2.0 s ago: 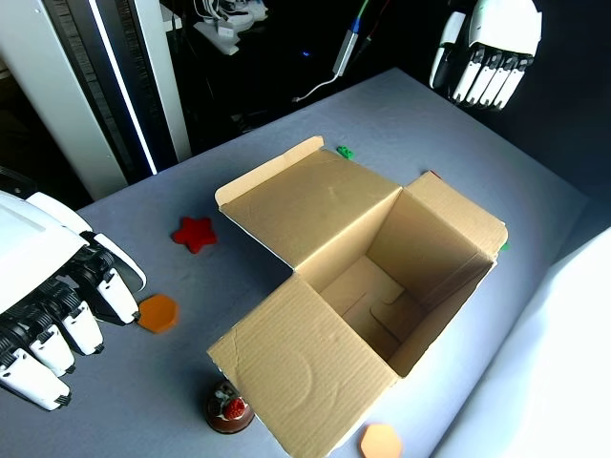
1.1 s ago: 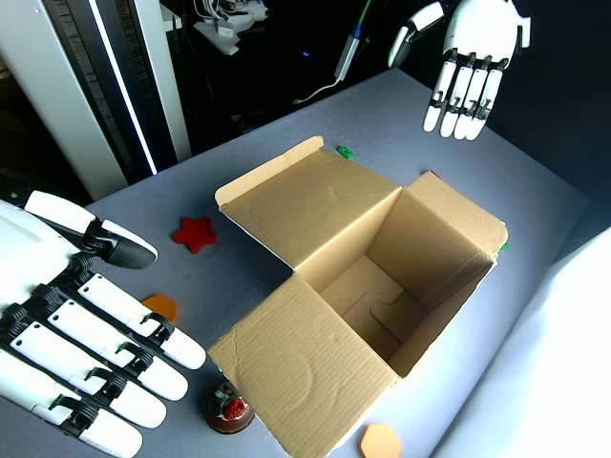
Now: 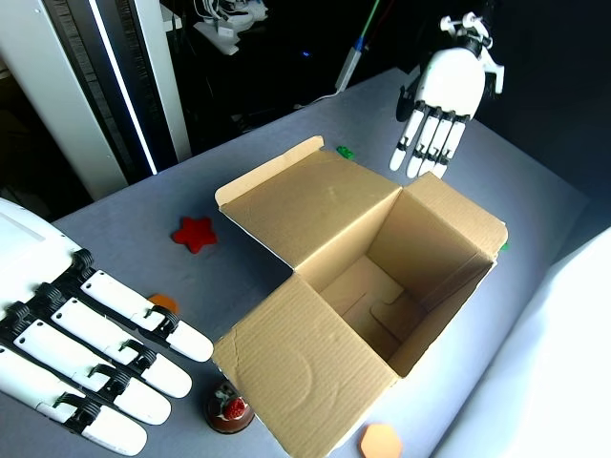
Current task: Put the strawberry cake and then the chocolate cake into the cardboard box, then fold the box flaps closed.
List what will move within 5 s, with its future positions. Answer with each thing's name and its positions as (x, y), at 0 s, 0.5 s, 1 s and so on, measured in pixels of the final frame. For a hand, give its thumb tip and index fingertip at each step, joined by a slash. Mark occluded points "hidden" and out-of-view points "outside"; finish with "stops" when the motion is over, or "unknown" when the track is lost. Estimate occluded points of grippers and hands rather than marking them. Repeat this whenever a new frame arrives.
cream and red strawberry cake: hidden hidden hidden hidden hidden hidden hidden hidden (449, 168) (457, 156) (479, 141)
right robot hand: (400, 119)/(393, 170) (405, 144)/(400, 189) (403, 165)/(403, 201) (412, 186)/(418, 220) (420, 191)/(424, 227) (427, 196)/(430, 230) (430, 197)/(437, 223) (429, 193)/(437, 214) (433, 172)/(443, 196) (443, 150)/(450, 179) (465, 134)/(469, 165)

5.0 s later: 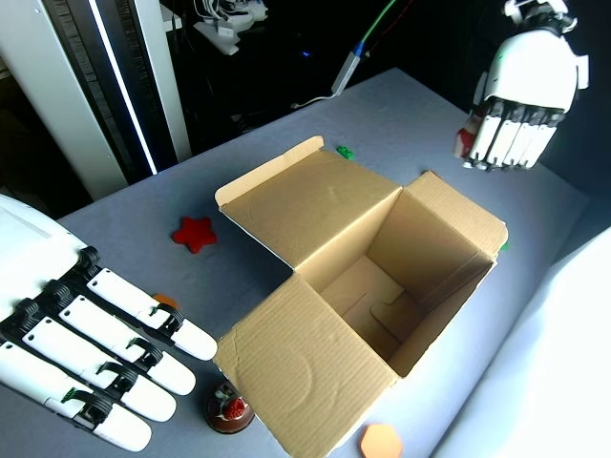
cream and red strawberry cake: (479, 141) (473, 151) (453, 175) (434, 206) (414, 233) (392, 252) (364, 283) (352, 302) (355, 308) (358, 312) (358, 312)
left robot hand: (104, 303)/(215, 354) (103, 304)/(214, 356) (102, 305)/(214, 357) (102, 340)/(191, 420) (112, 358)/(184, 456) (140, 352)/(202, 453) (158, 353)/(224, 452) (176, 355)/(247, 447) (198, 355)/(268, 438) (218, 357)/(289, 434) (218, 368)/(265, 421)
right robot hand: (465, 134)/(469, 165) (458, 143)/(456, 178) (436, 167)/(420, 208) (413, 199)/(389, 239) (397, 219)/(368, 265) (391, 223)/(363, 285) (391, 204)/(377, 291) (401, 173)/(406, 265) (414, 144)/(437, 225) (421, 117)/(457, 185) (401, 113)/(433, 180)

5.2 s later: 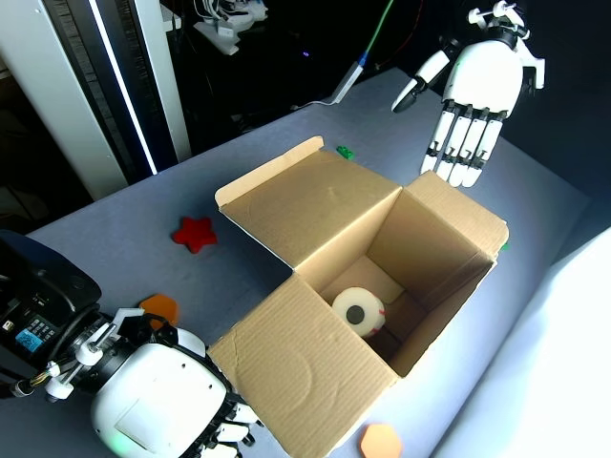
brown chocolate cake: hidden (216, 396) (228, 401) (239, 406) hidden hidden hidden hidden (325, 304) stops
left robot hand: (219, 372)/(255, 416) (214, 360)/(251, 413) (228, 368)/(266, 422) (264, 346)/(303, 392) (371, 233)/(408, 241) (381, 234)/(415, 235) (373, 226)/(431, 239) (342, 223)/(438, 288) (245, 296)/(323, 411) (186, 339)/(233, 442) (184, 321)/(223, 408)
right robot hand: (393, 111)/(424, 178) (395, 126)/(432, 187) (398, 137)/(441, 193) (401, 146)/(447, 198) (402, 153)/(447, 199) (404, 160)/(453, 205) (405, 165)/(454, 209) (414, 166)/(470, 213) (430, 160)/(497, 217) (406, 153)/(454, 220) (376, 153)/(396, 226)

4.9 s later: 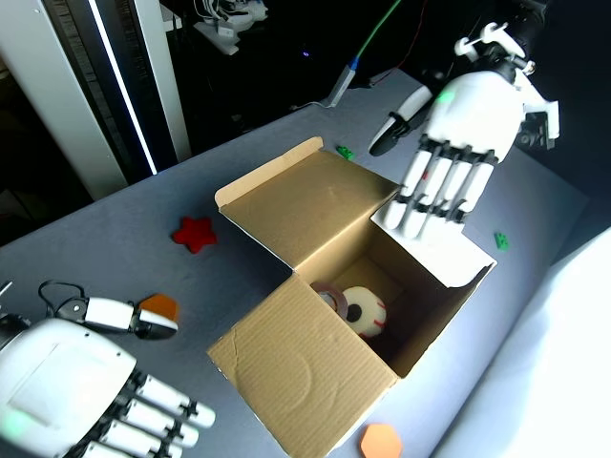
cardboard box with flaps: (352, 287) (355, 280) (359, 272) (362, 264) (362, 264) (362, 264) (359, 259) (384, 272) (390, 282) (389, 289) (389, 292)
left robot hand: (177, 329)/(214, 420) (214, 287)/(261, 360) (251, 245)/(308, 300) (288, 203)/(355, 240) (283, 185)/(358, 252) (196, 247)/(245, 367) (172, 268)/(210, 425) (171, 269)/(209, 433) (173, 267)/(212, 430) (175, 265)/(215, 427) (176, 259)/(205, 392)
right robot hand: (371, 154)/(390, 227) (396, 150)/(424, 222) (420, 147)/(458, 218) (444, 143)/(493, 213) (393, 134)/(415, 199) (350, 135)/(366, 185) (316, 121)/(334, 173) (338, 95)/(353, 159) (352, 115)/(369, 190) (360, 148)/(380, 232) (364, 142)/(387, 218)

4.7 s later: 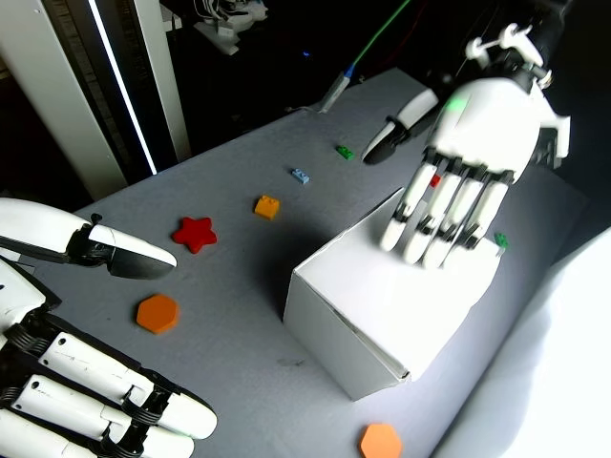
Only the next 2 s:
left robot hand: (176, 264)/(216, 426) (176, 255)/(198, 369) (176, 245)/(180, 313) (168, 264)/(159, 300) (165, 267)/(156, 297)
right robot hand: (364, 161)/(385, 249) (364, 129)/(389, 197) (364, 97)/(392, 145) (363, 88)/(375, 107) (379, 85)/(389, 100)

